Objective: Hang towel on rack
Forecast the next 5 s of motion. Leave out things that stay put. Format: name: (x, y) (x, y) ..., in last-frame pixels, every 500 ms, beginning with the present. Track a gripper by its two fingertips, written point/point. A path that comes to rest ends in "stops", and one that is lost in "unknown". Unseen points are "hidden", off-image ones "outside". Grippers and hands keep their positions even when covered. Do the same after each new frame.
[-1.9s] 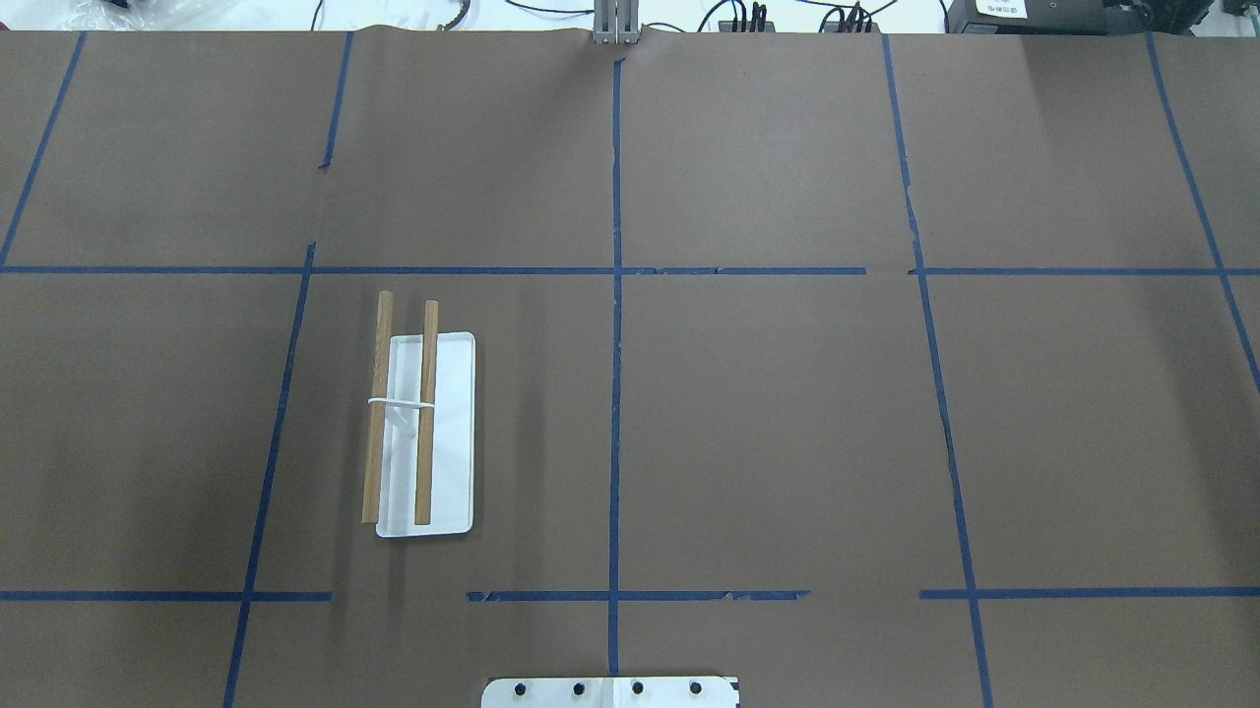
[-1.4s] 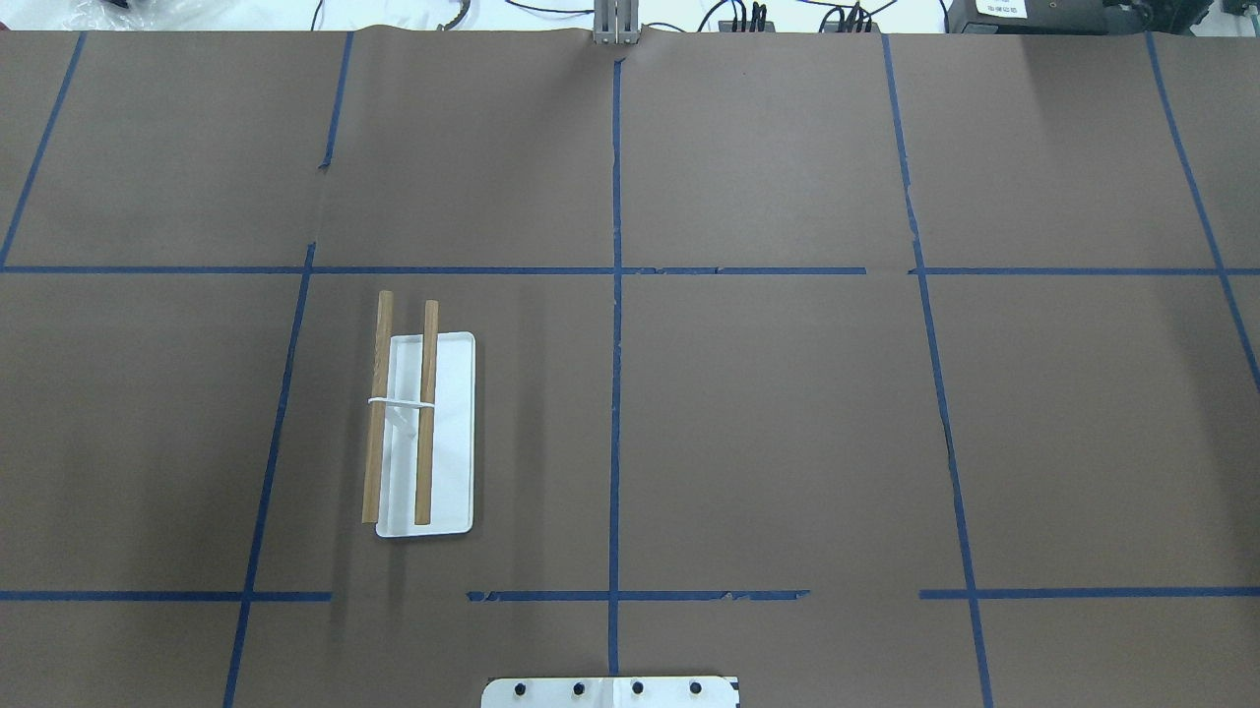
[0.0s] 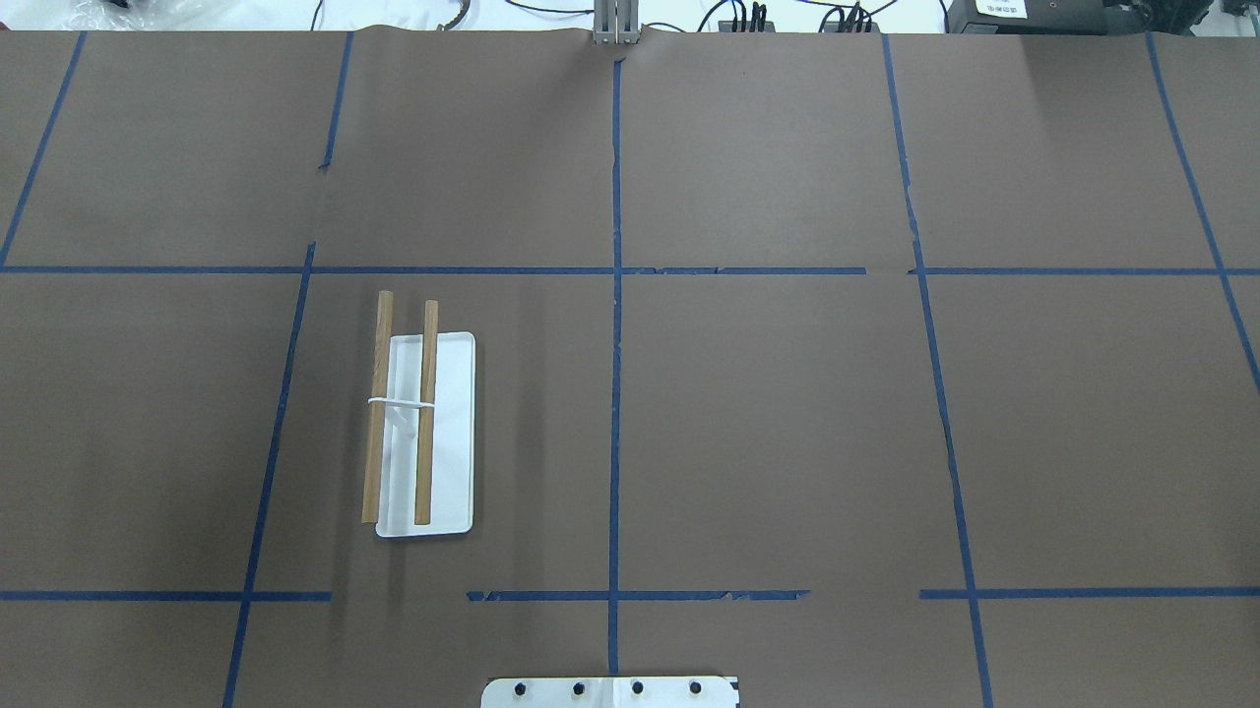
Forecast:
purple towel: hidden hidden hidden hidden hidden (1125, 105) (893, 163) (751, 210) (649, 251) (630, 275) (609, 298)
robot's left gripper: outside outside outside outside outside outside (76, 141)/(137, 127) (293, 184)/(348, 146) (460, 231)/(518, 181) (513, 235)/(571, 180) (513, 231)/(569, 177)
robot's right gripper: outside outside outside outside outside (1097, 84)/(1104, 84) (875, 148)/(882, 148) (700, 217)/(708, 215) (646, 238)/(655, 236) (621, 274)/(631, 270) (610, 291)/(620, 288)

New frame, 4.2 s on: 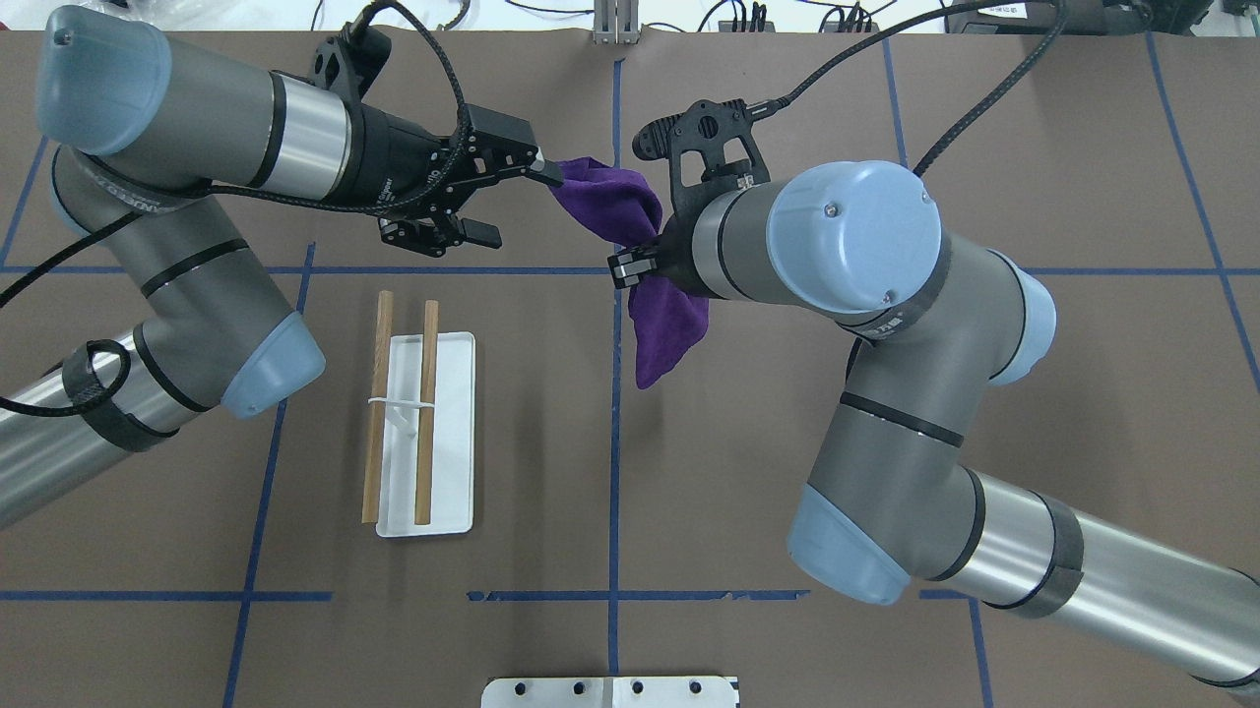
purple towel: (642, 262) (621, 284) (608, 297) (608, 294) (612, 293) (613, 300) (548, 285) (553, 272) (546, 315) (538, 361) (507, 382)
robot's left gripper: (496, 236)/(554, 182) (512, 231)/(569, 177) (513, 232)/(569, 179) (527, 241)/(579, 194) (561, 224)/(563, 223) (557, 231)/(559, 229) (561, 228)/(563, 226) (560, 212)/(562, 210) (573, 242)/(575, 240) (549, 302)/(551, 299) (458, 340)/(460, 338)
robot's right gripper: (638, 249)/(647, 246) (614, 288)/(624, 284) (609, 290)/(619, 287) (611, 285)/(620, 282) (613, 283)/(622, 279) (616, 291)/(643, 281) (674, 320)/(755, 291) (879, 250)/(971, 233) (1085, 242)/(1176, 207) (1251, 231)/outside outside

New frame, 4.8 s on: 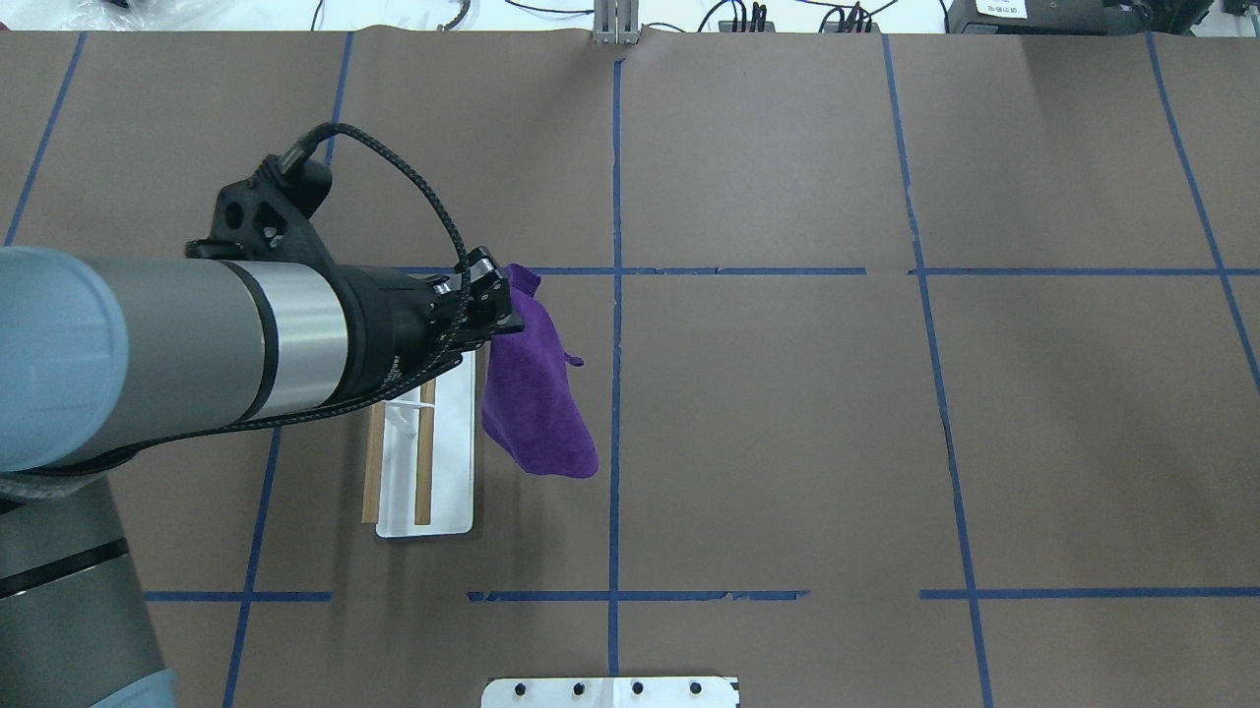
purple towel: (533, 384) (481, 380) (428, 376) (388, 374) (399, 379) (404, 384) (410, 385) (416, 386) stops
robot's left gripper: (504, 325)/(506, 323) (411, 349)/(413, 346) (284, 308)/(286, 305) (265, 315)/(267, 313) (299, 365)/(301, 363) (279, 393)/(316, 359) (232, 380)/(311, 329) (140, 293)/(235, 262) (8, 206)/(114, 204) outside outside

